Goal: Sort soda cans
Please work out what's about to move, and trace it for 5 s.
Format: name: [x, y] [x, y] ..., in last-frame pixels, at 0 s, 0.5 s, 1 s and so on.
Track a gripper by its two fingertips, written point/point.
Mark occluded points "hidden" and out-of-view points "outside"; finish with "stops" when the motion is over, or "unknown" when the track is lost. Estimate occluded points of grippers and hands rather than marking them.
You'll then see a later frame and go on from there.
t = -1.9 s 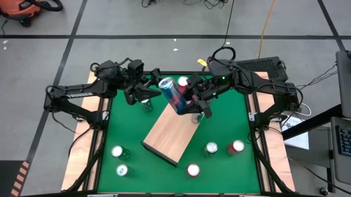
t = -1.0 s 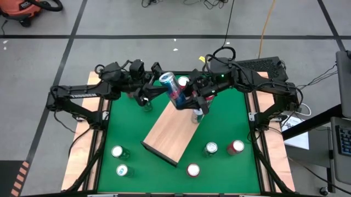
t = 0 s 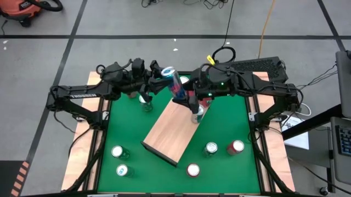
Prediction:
blue and silver Red Bull can: [174, 84] [174, 78] [173, 78] [172, 77] [172, 78] [173, 79] [171, 83] [168, 87] [168, 88] [168, 89] [169, 90]
robot's left gripper: [175, 71]/[173, 79] [173, 65]/[174, 71] [172, 67]/[174, 73] [170, 66]/[173, 70] [170, 65]/[173, 70] [170, 67]/[174, 74] [169, 67]/[169, 78] [169, 73]/[165, 84] [166, 78]/[160, 88] [166, 78]/[160, 88] [163, 77]/[157, 87]
robot's right gripper: [172, 100]/[176, 89] [174, 91]/[181, 80] [173, 89]/[179, 80] [170, 90]/[179, 78] [170, 89]/[177, 80] [170, 91]/[176, 83] [170, 100]/[173, 92] [168, 103]/[170, 95] [167, 106]/[167, 98] [169, 108]/[171, 98] [180, 117]/[183, 106]

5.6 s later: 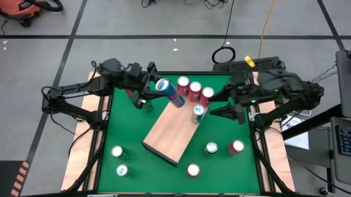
blue and silver Red Bull can: [171, 92] [174, 97] [178, 102] [182, 107] [184, 109] stops
robot's left gripper: [170, 83]/[166, 93] [179, 95]/[175, 104] [186, 100]/[183, 108] [186, 102]/[182, 110] [188, 105]/[184, 113] [189, 104]/[185, 112] [189, 104]/[186, 114] [190, 102]/[186, 114] [190, 102]/[187, 114] [190, 101]/[187, 113] [185, 102]/[182, 113]

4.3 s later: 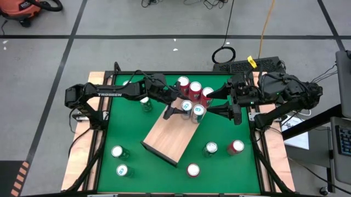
robot's left gripper: [190, 102]/[187, 113] [189, 101]/[185, 113] [175, 103]/[173, 115] [173, 111]/[171, 123] [179, 112]/[179, 123] [181, 108]/[181, 120] [181, 107]/[181, 119] [181, 109]/[181, 120] [180, 101]/[181, 112] [172, 123]/[171, 134] [181, 127]/[180, 136]
robot's right gripper: [206, 109]/[206, 97] [206, 109]/[206, 97] [204, 108]/[205, 96] [197, 111]/[198, 98] [197, 111]/[198, 99] [197, 111]/[198, 99] [197, 111]/[198, 99] [197, 111]/[198, 99] [197, 111]/[198, 99] [198, 115]/[199, 103] [198, 115]/[199, 102]

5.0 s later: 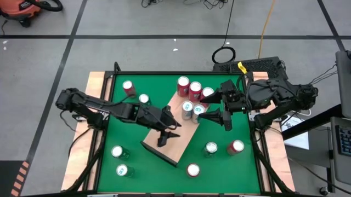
robot's left gripper: [181, 127]/[180, 136] [185, 119]/[185, 126] [184, 115]/[185, 122] [182, 119]/[182, 126] [175, 119]/[175, 126] [141, 144]/[140, 151] [124, 159]/[123, 167] [121, 164]/[119, 179] [124, 162]/[122, 178] [125, 163]/[124, 178] [123, 168]/[123, 177]
robot's right gripper: [198, 115]/[199, 102] [198, 115]/[199, 102] [198, 115]/[199, 102] [193, 106]/[199, 98] [189, 98]/[196, 93] [192, 98]/[197, 93] [193, 102]/[199, 96] [196, 110]/[200, 103] stops

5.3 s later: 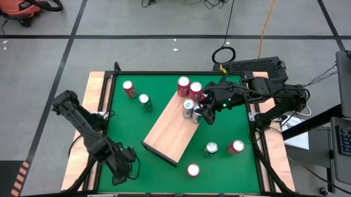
blue and silver Red Bull can: [128, 167] [134, 151] [151, 114] [165, 105] [171, 107] [171, 107] [171, 107] [169, 105] [166, 104] [166, 101] [166, 101]
robot's left gripper: [123, 165]/[124, 174] [125, 147]/[129, 151] [143, 113]/[146, 112] [160, 105]/[163, 104] [164, 108]/[167, 108] [164, 107]/[168, 107] [160, 98]/[164, 100] [152, 87]/[152, 97] [150, 89]/[146, 107] [157, 84]/[155, 103] [162, 93]/[158, 110]
robot's right gripper: [194, 111]/[198, 104] [185, 116]/[187, 107] [174, 127]/[175, 111] [172, 116]/[176, 98] [169, 115]/[173, 99] [169, 113]/[172, 102] [169, 116]/[172, 106] [167, 115]/[170, 106] [166, 117]/[166, 110] [165, 112]/[166, 107] [166, 113]/[166, 107]

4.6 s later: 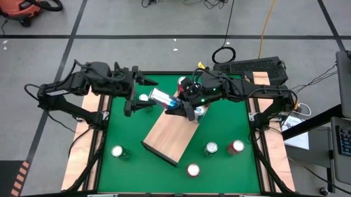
blue and silver Red Bull can: [166, 100] [166, 101] [167, 100] [168, 99] [170, 98] [173, 97] [175, 96] [175, 95] [175, 94] [173, 92] [168, 94]
robot's left gripper: [158, 85]/[156, 103] [162, 93]/[158, 108] [162, 95]/[159, 106] [161, 95]/[159, 104] [161, 92]/[162, 97] [166, 94]/[169, 96] [166, 93]/[170, 93] [166, 91]/[170, 92] [166, 92]/[171, 92] [165, 88]/[170, 91] [153, 74]/[155, 83]
robot's right gripper: [165, 112]/[166, 107] [166, 113]/[166, 107] [165, 112]/[166, 105] [164, 109]/[167, 98] [167, 111]/[172, 95] [174, 105]/[180, 90] [178, 105]/[181, 94] [178, 104]/[183, 90] [179, 102]/[182, 92] [177, 103]/[181, 93] [171, 108]/[175, 99]

